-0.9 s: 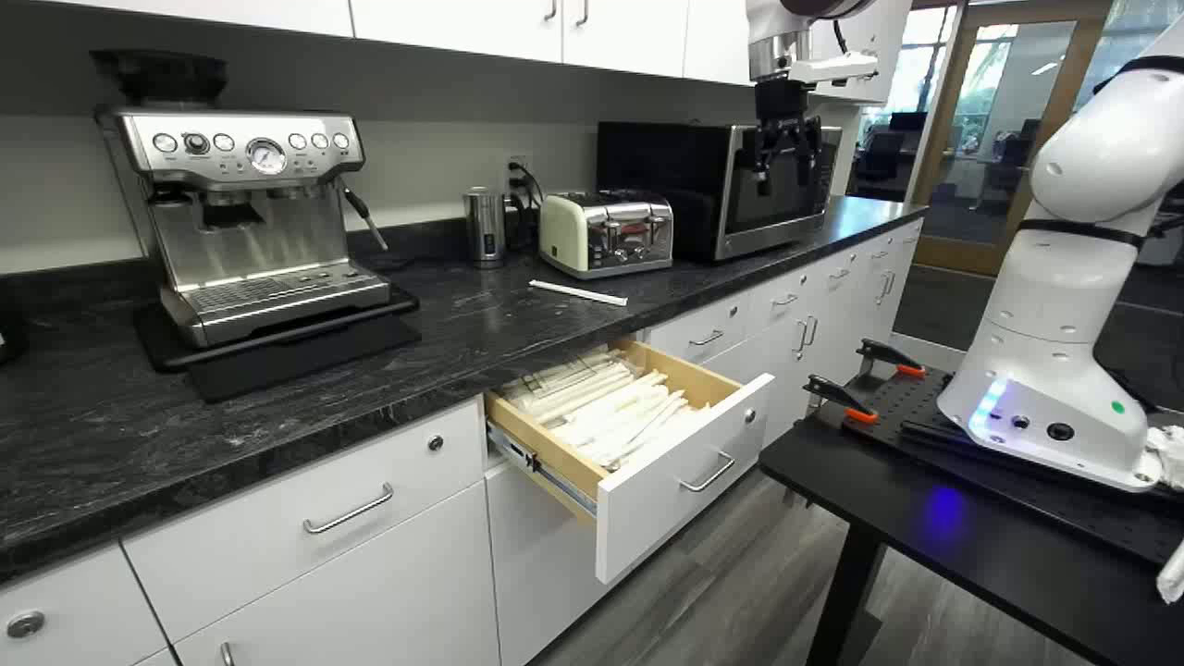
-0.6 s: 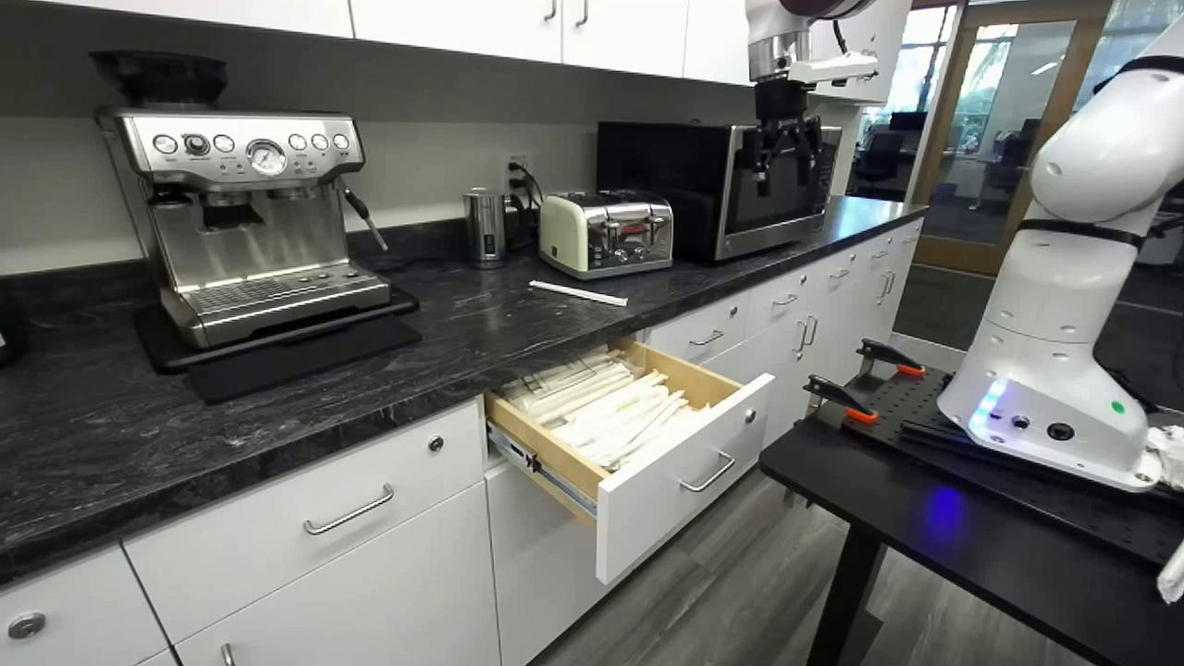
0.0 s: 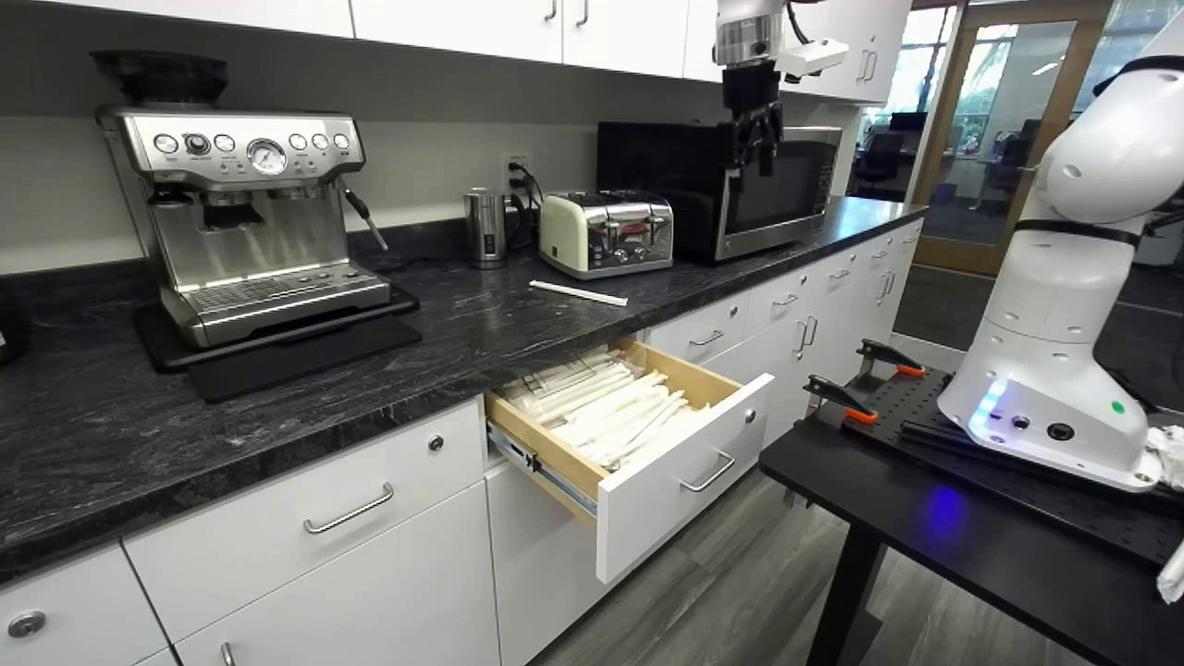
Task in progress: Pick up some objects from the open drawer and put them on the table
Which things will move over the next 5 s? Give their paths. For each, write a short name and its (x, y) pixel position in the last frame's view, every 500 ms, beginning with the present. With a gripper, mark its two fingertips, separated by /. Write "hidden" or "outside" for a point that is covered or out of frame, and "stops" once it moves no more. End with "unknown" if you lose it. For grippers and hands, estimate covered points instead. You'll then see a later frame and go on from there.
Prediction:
gripper: (763, 176)/(736, 192) (718, 192)/(705, 210) (704, 200)/(703, 224) (654, 245)/(669, 271) (651, 256)/(673, 281) (622, 312)/(659, 332) (620, 328)/(662, 345) (624, 345)/(663, 363) (621, 377)/(653, 393) (613, 398)/(634, 408) (615, 408)/(621, 411)

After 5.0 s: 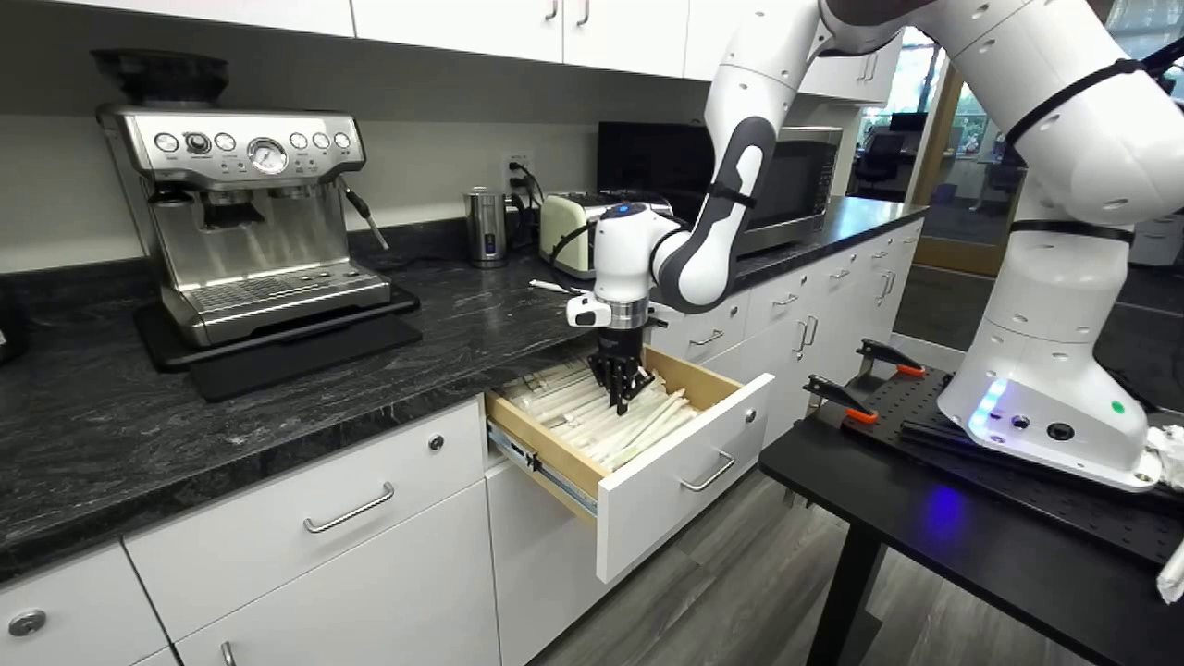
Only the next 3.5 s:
white paper-wrapped straw: (601, 411) (592, 378) (583, 344) (568, 309) (549, 271) (532, 263) (527, 290) (525, 305)
white paper-wrapped straw: (609, 416) (598, 384) (587, 351) (570, 317) (548, 280) (533, 271) (531, 297) (531, 311)
white paper-wrapped straw: (583, 401) (563, 389) (543, 377) (545, 380) (561, 393) (570, 400) stops
gripper: (615, 408)/(621, 411) (615, 398)/(615, 398) (610, 341)/(610, 342) (613, 329)/(613, 330) (587, 283)/(588, 283) (563, 259)/(563, 260) (558, 285)/(564, 295) (547, 260)/(561, 288)

